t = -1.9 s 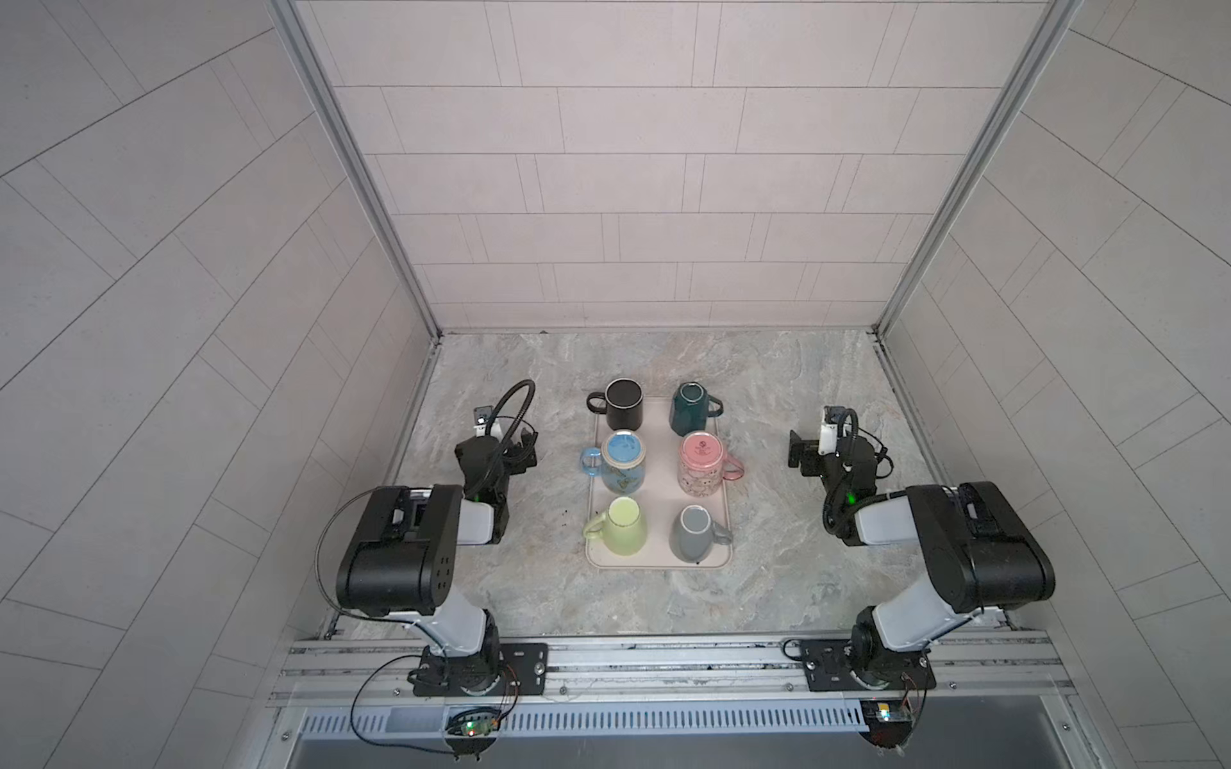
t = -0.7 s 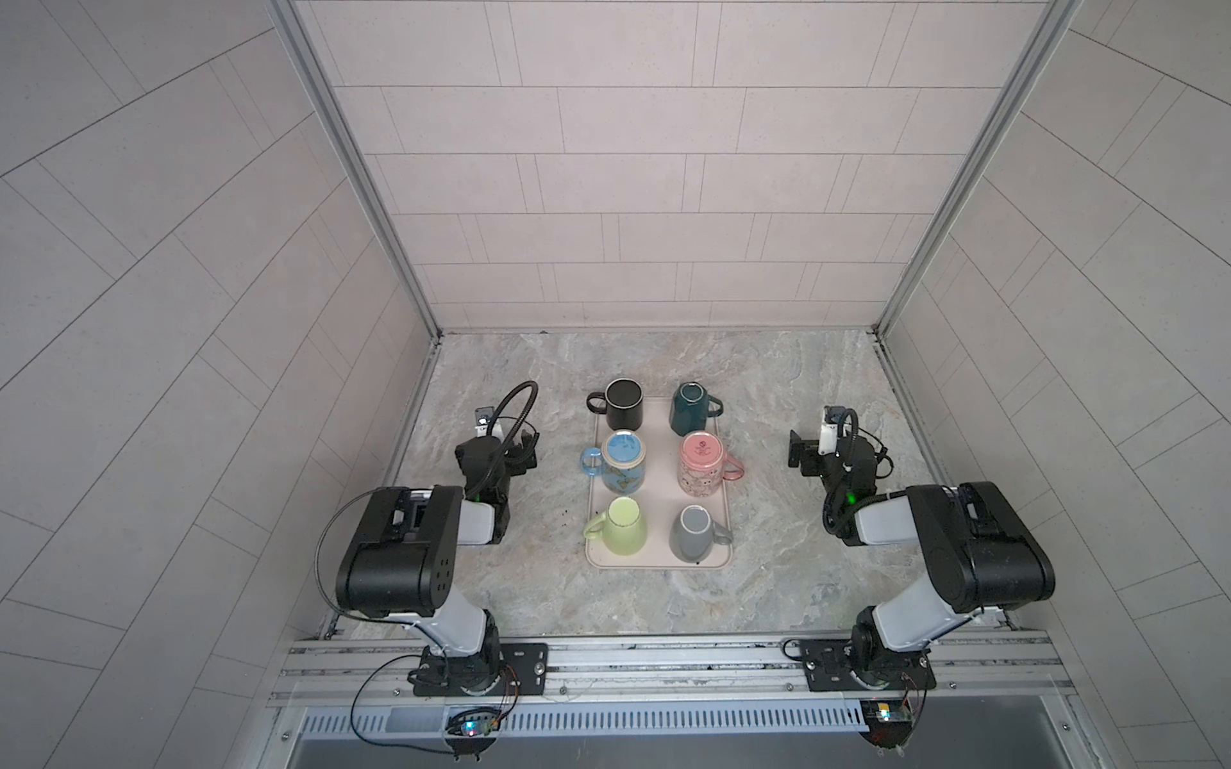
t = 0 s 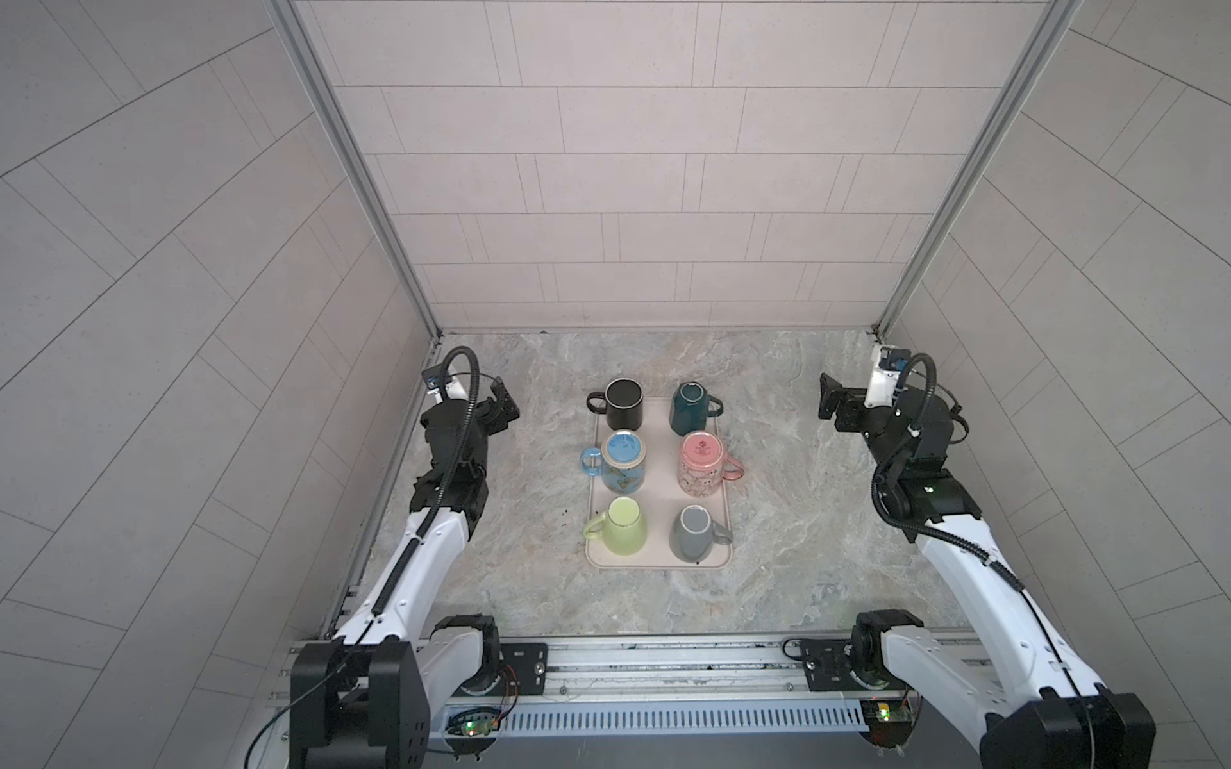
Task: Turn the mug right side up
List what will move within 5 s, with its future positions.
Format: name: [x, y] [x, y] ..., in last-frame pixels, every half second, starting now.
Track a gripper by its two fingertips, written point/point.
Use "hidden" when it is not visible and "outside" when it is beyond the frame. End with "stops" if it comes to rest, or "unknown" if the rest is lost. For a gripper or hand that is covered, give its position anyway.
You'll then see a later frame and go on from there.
left gripper: [500, 379]/[454, 392] [516, 379]/[479, 383] [525, 386]/[489, 383] stops
right gripper: [823, 375]/[873, 384] [767, 392]/[808, 392] [739, 373]/[767, 388] [729, 369]/[741, 398] [720, 371]/[726, 399] [707, 377]/[715, 404] [704, 380]/[713, 408] [701, 383]/[711, 412] [698, 386]/[708, 413] [696, 392]/[704, 411] [694, 390]/[702, 404]

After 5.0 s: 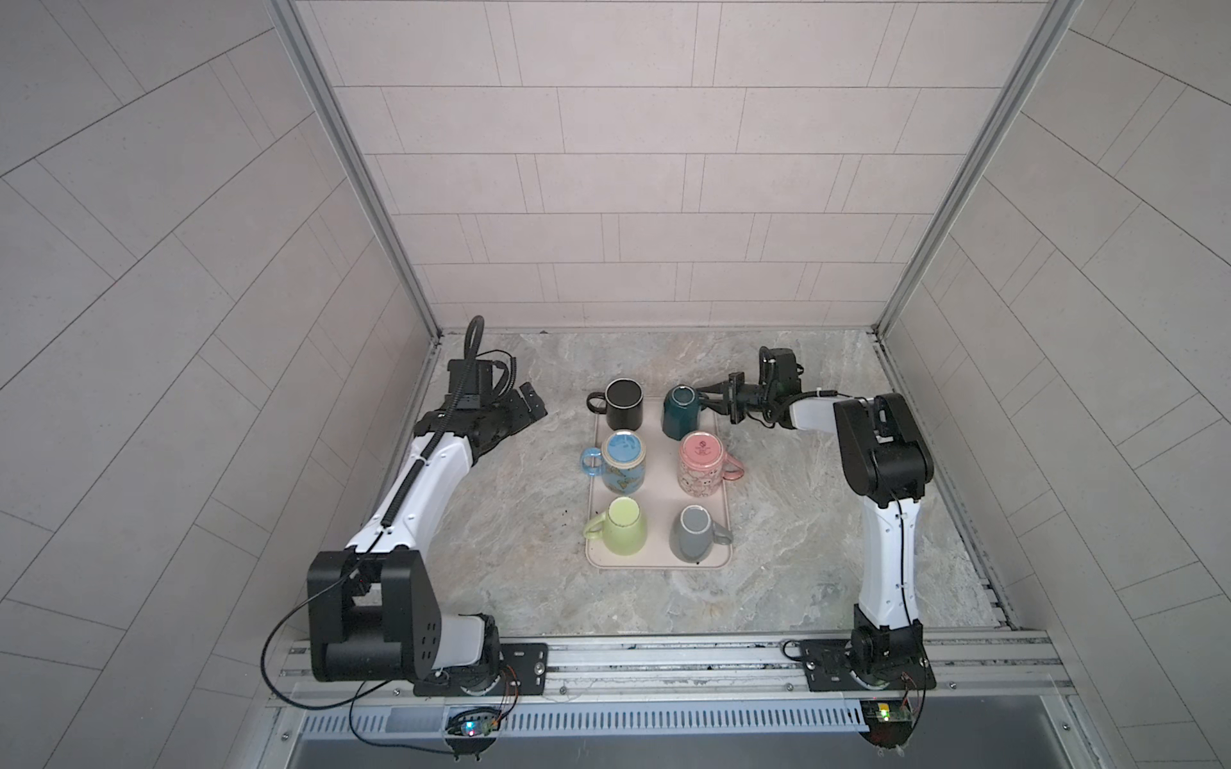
dark teal mug: [681, 411] [690, 411] [689, 408] [689, 391] [694, 381] [703, 366] [689, 370] [677, 373] [665, 375] [660, 379] [656, 381]
left gripper: [529, 383]/[494, 377] [529, 384]/[494, 379] [529, 384]/[494, 379] [530, 383]/[496, 376] [535, 366]/[505, 360] [556, 354]/[535, 338] [605, 347]/[582, 329] [642, 348]/[624, 327] [660, 361]/[652, 336] [664, 369]/[656, 344] [662, 377]/[656, 352]
right gripper: [694, 390]/[702, 404] [690, 386]/[698, 394] [690, 381]/[698, 388] [690, 364]/[696, 371] [687, 354]/[695, 361] [687, 342]/[695, 350] [673, 363]/[680, 368] [660, 376]/[667, 380] [648, 379]/[656, 383] [642, 383]/[650, 386] [640, 386]/[648, 390]

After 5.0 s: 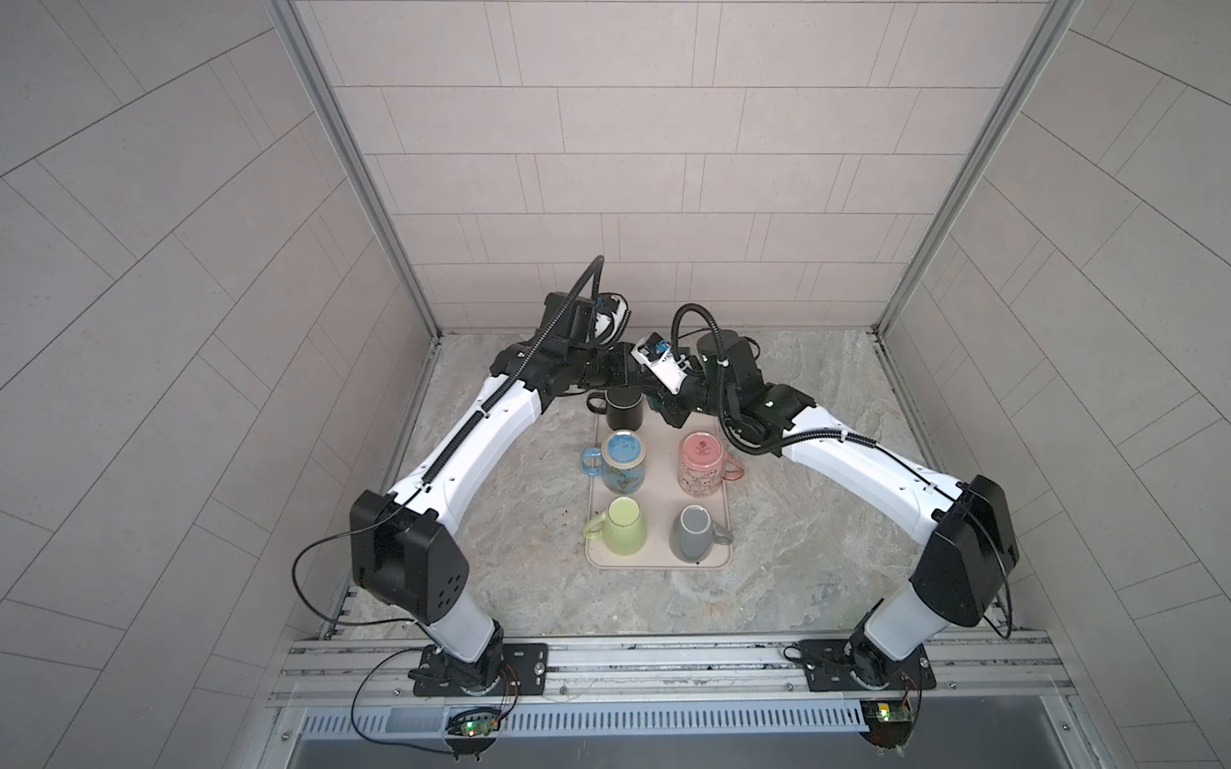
dark teal mug: [656, 381] [655, 381] [653, 381] [650, 383] [642, 379] [560, 348] [537, 354] [528, 358] stops
left gripper: [662, 377]/[656, 352] [656, 374]/[655, 358] [649, 369]/[649, 361] [646, 369]/[646, 361] [637, 365]/[637, 358] [560, 342]/[552, 338] [542, 352]/[535, 350] [534, 363]/[526, 361] [531, 370]/[524, 369] stops
right gripper: [640, 386]/[648, 390] [640, 387]/[649, 389] [638, 389]/[652, 385] [633, 394]/[664, 379] [648, 390]/[681, 375] [671, 394]/[708, 381] [690, 386]/[727, 375] stops

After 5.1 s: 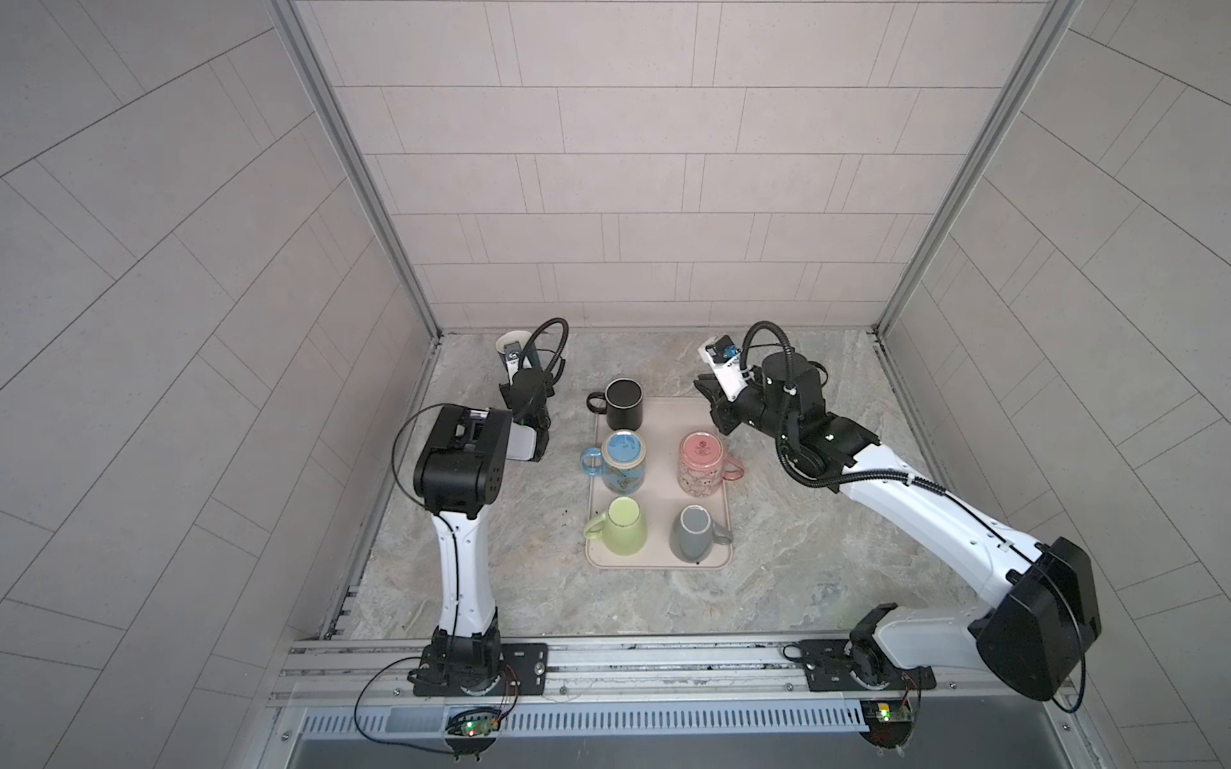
left gripper: [529, 369]/[521, 369] [538, 368]/[518, 368] [553, 367]/[511, 368] [564, 370]/[510, 371] [566, 371]/[510, 371] [566, 370]/[510, 370] [566, 366]/[510, 366] [566, 363]/[510, 363] [566, 361]/[510, 361] [566, 351]/[510, 351] [565, 347]/[510, 347]

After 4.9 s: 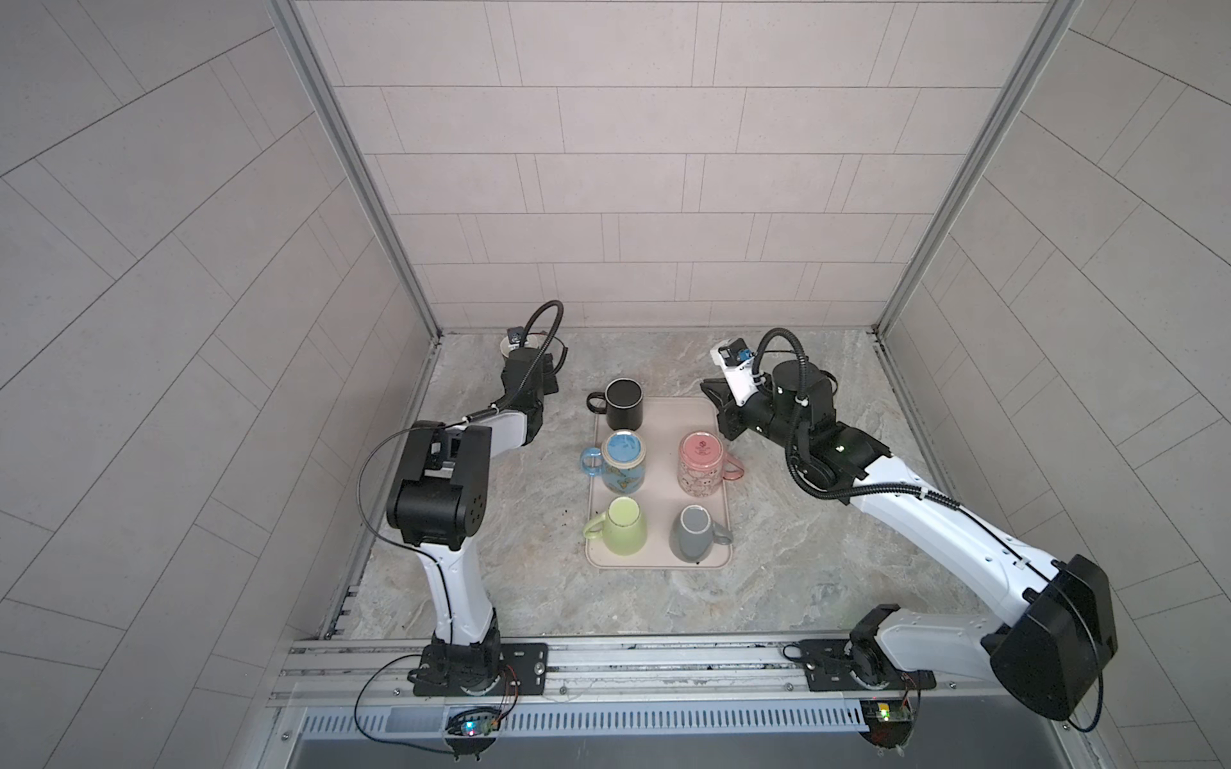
left gripper: [566, 346]/[510, 346] [563, 353]/[510, 350] [562, 353]/[521, 343] [567, 384]/[569, 358] [575, 398]/[586, 367] [582, 402]/[589, 368] [586, 404]/[594, 370] [588, 406]/[599, 373] [592, 410]/[604, 377] [600, 415]/[610, 383] [603, 413]/[611, 386]

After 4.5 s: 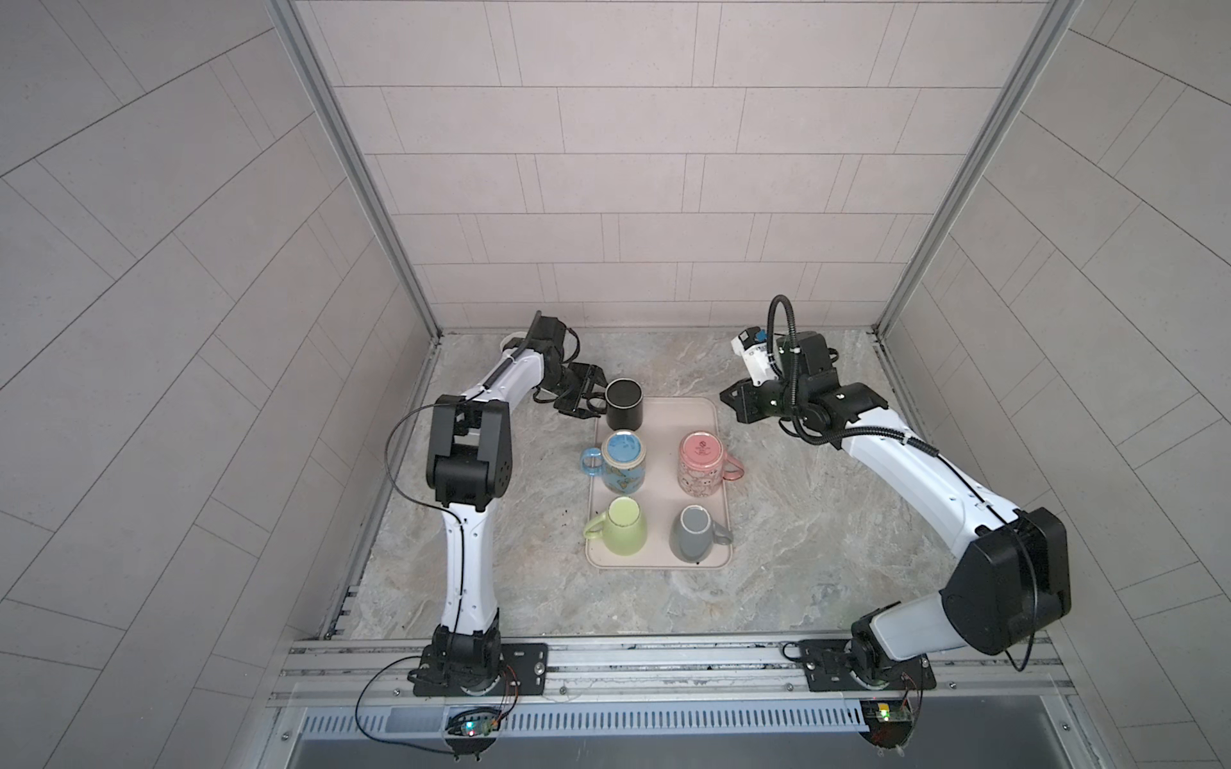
black mug: [621, 404] [624, 405] [626, 407] [627, 409] [633, 402] [644, 378] [651, 344] [647, 366] [653, 362] [659, 357] [658, 351]
left gripper: [600, 415]/[610, 383] [603, 413]/[611, 386] [606, 411]/[611, 390] [609, 407]/[613, 394] [616, 396]/[620, 387] [627, 370]/[631, 362] [638, 329]/[641, 319] [646, 356]/[643, 344] [652, 360]/[647, 351] [659, 364]/[651, 358] [664, 365]/[654, 361]
right gripper: [719, 394]/[752, 388] [720, 395]/[752, 389] [721, 396]/[752, 390] [721, 396]/[752, 390] [721, 396]/[752, 390] [723, 397]/[753, 392] [725, 396]/[757, 389] [713, 384]/[747, 378] [700, 370]/[731, 365] [686, 356]/[714, 351] [669, 348]/[696, 341]

